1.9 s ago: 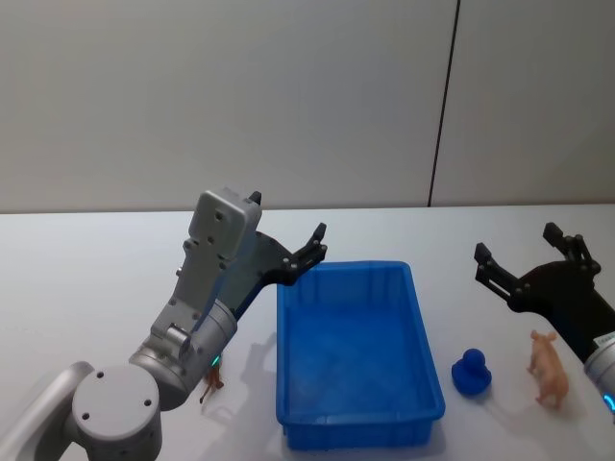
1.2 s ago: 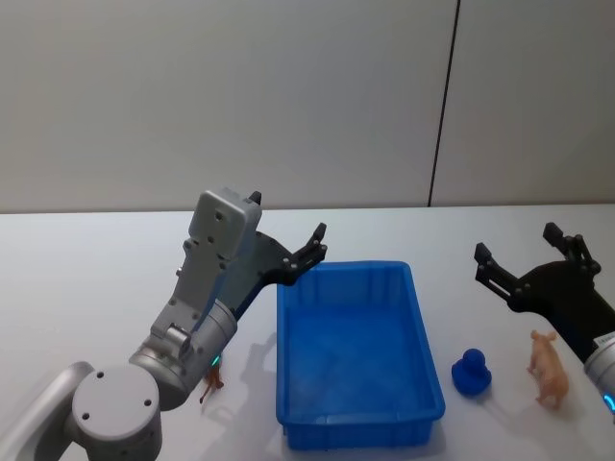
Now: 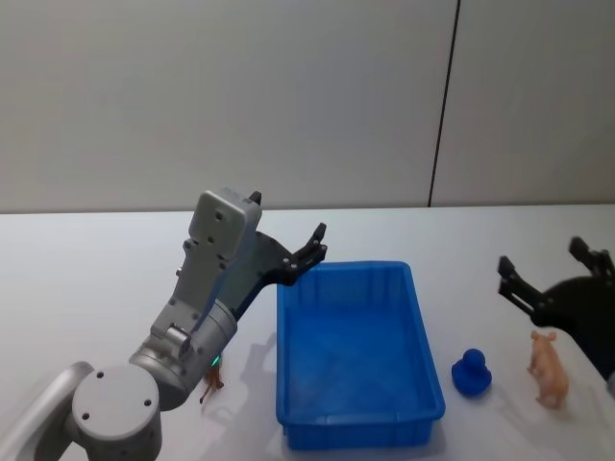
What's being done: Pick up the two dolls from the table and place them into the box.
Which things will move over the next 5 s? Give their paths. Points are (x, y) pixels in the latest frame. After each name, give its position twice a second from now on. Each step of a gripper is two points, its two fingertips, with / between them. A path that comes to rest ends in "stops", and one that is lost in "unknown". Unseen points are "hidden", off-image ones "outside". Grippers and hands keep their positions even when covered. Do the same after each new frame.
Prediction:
pink toy pig: (548, 370) (548, 370) (548, 370) (548, 369) (547, 368) (547, 367) (542, 365) (533, 361) (535, 334) (520, 286) (476, 254)
robot's right gripper: (501, 263)/(567, 244) (551, 315)/outside (550, 336)/outside (528, 349)/(591, 342) (524, 358)/(587, 354) (507, 369)/(567, 366) (502, 373)/(550, 372) (512, 375)/(535, 374) (518, 352)/(541, 350) (506, 300)/(529, 296) (462, 268)/(484, 260)

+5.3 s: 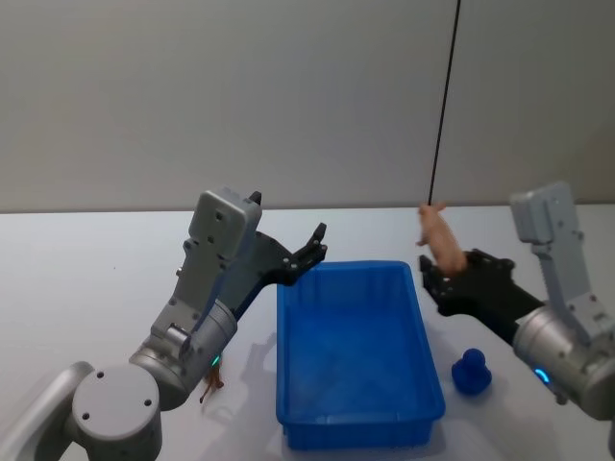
pink toy pig: (443, 243) (383, 257) (363, 322) (342, 387) (336, 379) stops
robot's right gripper: (428, 263)/(449, 254) (371, 281)/(389, 271) (351, 301)/(369, 291) (336, 311)/(375, 291) (350, 307)/(399, 282) (421, 317)/(475, 295) (464, 348)/(521, 327) (480, 368)/(537, 350) (468, 376)/(523, 359) (446, 377)/(499, 360) (437, 378)/(488, 362)

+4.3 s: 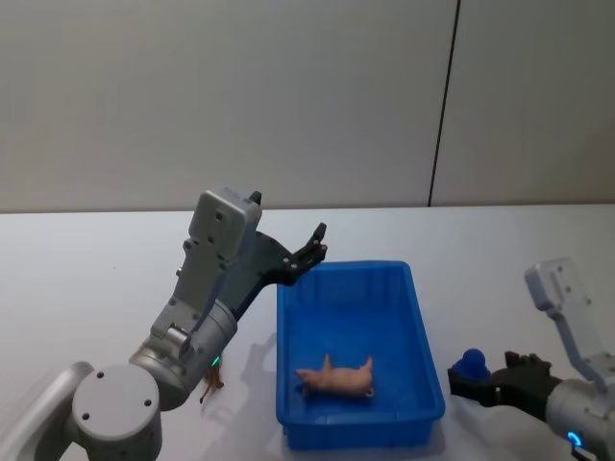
blue rubber duck: (472, 374) (472, 374) (472, 374) (474, 369) (481, 348) (474, 295) (439, 265) (402, 277) (385, 301) (380, 309) (380, 313)
robot's right gripper: (454, 378)/(507, 360) (440, 377)/(491, 361) (440, 376)/(480, 363) (446, 373)/(472, 365) (461, 350)/(483, 343) (459, 291)/(477, 284) (414, 256)/(427, 249) (384, 278)/(392, 274) (368, 303)/(376, 299) (363, 311)/(371, 307) (362, 313)/(369, 309)

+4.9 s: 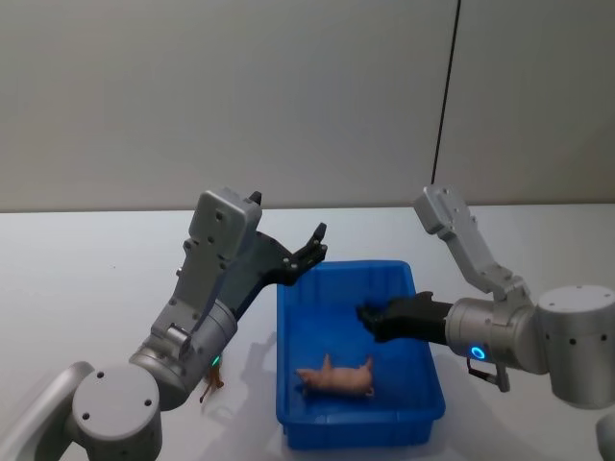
blue rubber duck: (380, 311) (382, 322) (384, 333) (386, 343) (389, 350) stops
robot's left gripper: (258, 194)/(319, 225) (258, 194)/(319, 225) (258, 194)/(319, 225) (258, 194)/(319, 225) (258, 194)/(319, 225) (258, 193)/(319, 224) (230, 204)/(291, 234) (187, 246)/(249, 270) (173, 293)/(232, 313) (184, 323)/(240, 338) (182, 335)/(238, 346)
robot's right gripper: (362, 313)/(370, 309) (358, 314)/(371, 308) (346, 321)/(380, 303) (355, 307)/(401, 285) (412, 266)/(463, 253) (515, 237)/(569, 236) (571, 226)/outside (591, 223)/outside (597, 222)/outside stops

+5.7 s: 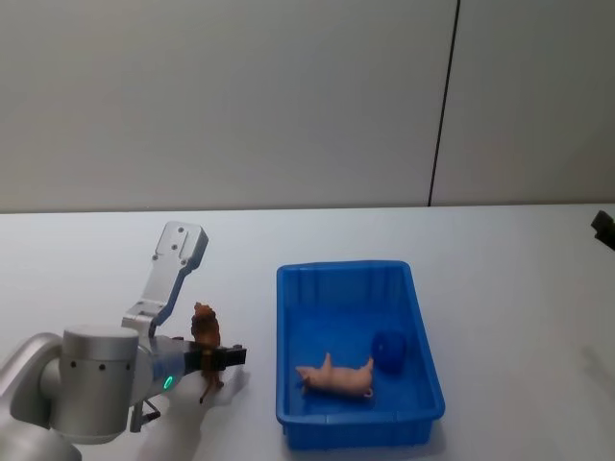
pink toy pig: (336, 379) (336, 379) (336, 379) (336, 379) (336, 379) (336, 379) (336, 379) (336, 379) (334, 389) (332, 398) (332, 401)
brown toy lion: (208, 347) (208, 347) (202, 346) (201, 337) (208, 292) (235, 235) (281, 217) (319, 237) (342, 289) (346, 330) (335, 340)
robot's left gripper: (180, 340)/(236, 348) (178, 343)/(229, 351) (187, 346)/(218, 350) (190, 337)/(214, 341) (197, 294)/(218, 297) (227, 234)/(248, 239) (272, 210)/(292, 216) (317, 233)/(335, 240) (340, 274)/(359, 282) (337, 284)/(375, 299) (316, 250)/(362, 267)

